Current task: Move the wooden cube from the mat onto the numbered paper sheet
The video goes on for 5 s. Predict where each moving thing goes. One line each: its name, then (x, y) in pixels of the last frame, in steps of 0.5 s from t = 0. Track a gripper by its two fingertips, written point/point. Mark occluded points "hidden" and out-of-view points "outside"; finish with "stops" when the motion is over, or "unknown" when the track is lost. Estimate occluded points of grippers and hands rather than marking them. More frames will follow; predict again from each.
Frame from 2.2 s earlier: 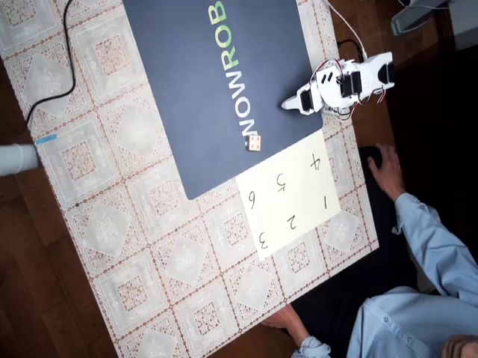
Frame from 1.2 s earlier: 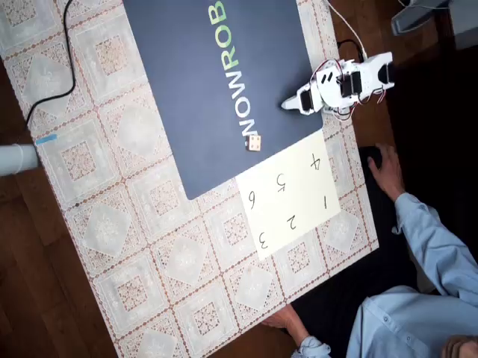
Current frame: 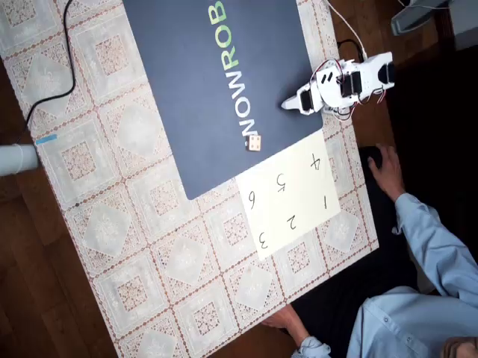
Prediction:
gripper: (281, 105)/(281, 105) (281, 105)/(281, 105) (281, 106)/(281, 106) (277, 106)/(272, 109) (270, 131)/(261, 134) (260, 145)/(248, 144) (264, 148)/(250, 147) (261, 143)/(247, 140) (258, 143)/(246, 140) (257, 142)/(251, 140) (260, 142)/(254, 141)

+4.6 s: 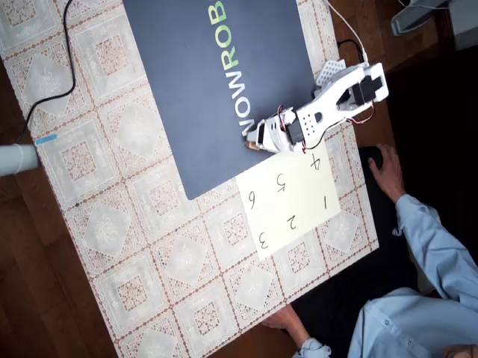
wooden cube with dots: (252, 142) (255, 142) (266, 143) (290, 158) (312, 169) (320, 160) (318, 161) (314, 165) (311, 168) stops
gripper: (258, 142)/(251, 140) (260, 141)/(254, 141) (268, 140)/(262, 140) (293, 170)/(289, 174) (316, 164)/(316, 172) (320, 157)/(321, 166) (319, 158)/(319, 167) (320, 160)/(319, 181) (319, 149)/(319, 151) (296, 105)/(296, 105) (279, 104)/(278, 104)

